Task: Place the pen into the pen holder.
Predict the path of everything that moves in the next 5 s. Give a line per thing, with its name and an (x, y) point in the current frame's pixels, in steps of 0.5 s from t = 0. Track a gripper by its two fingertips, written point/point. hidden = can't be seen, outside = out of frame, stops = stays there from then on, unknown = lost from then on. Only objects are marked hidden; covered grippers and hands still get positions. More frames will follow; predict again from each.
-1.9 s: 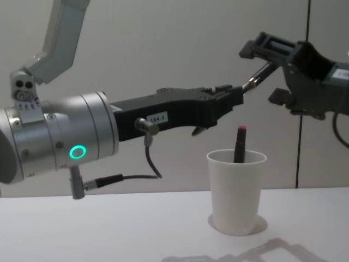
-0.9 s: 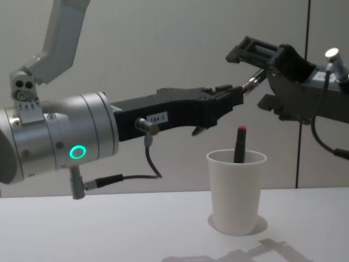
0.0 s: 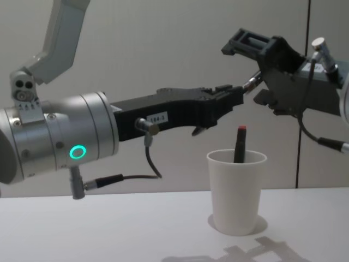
black retractable pen: (241, 93) (241, 93) (241, 93) (241, 93) (241, 93) (240, 92) (239, 93) (240, 93) (242, 92) (266, 87) (284, 79)
left gripper: (239, 96)/(230, 92) (239, 96)/(230, 92) (239, 96)/(230, 92) (239, 96)/(230, 92) (239, 96)/(230, 92) (239, 96)/(230, 92) (242, 96)/(228, 92) (250, 97)/(223, 91) (260, 99)/(213, 90) stops
right gripper: (226, 51)/(257, 99) (231, 49)/(263, 98) (238, 48)/(270, 98) (240, 46)/(271, 94) (243, 48)/(266, 85) (249, 57)/(260, 75) (252, 61)/(258, 71) (253, 61)/(259, 71) (254, 61)/(260, 70) (276, 56)/(282, 65) (291, 45)/(296, 50)

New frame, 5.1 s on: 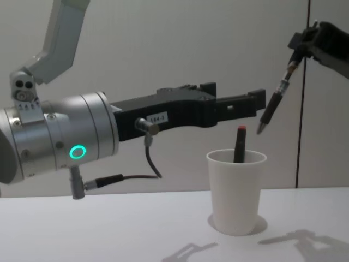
black retractable pen: (287, 77) (271, 85) (255, 100) (244, 138) (242, 177) (246, 179) stops
left gripper: (262, 99)/(212, 90) (262, 99)/(212, 90) (262, 99)/(212, 90) (262, 99)/(212, 90) (262, 99)/(212, 90) (262, 99)/(212, 90) (258, 102)/(208, 92) (254, 106)/(204, 95) (235, 116)/(185, 104) (206, 128)/(155, 113) (182, 134)/(131, 116)
right gripper: (293, 43)/(299, 47) (273, 51)/(280, 52) (254, 68)/(262, 68) (240, 89)/(252, 89) (229, 99)/(251, 98) (221, 100)/(255, 97) (230, 100)/(268, 99) (244, 100)/(283, 101) (266, 115)/(311, 114) (291, 136)/(339, 130) (301, 144)/(348, 135)

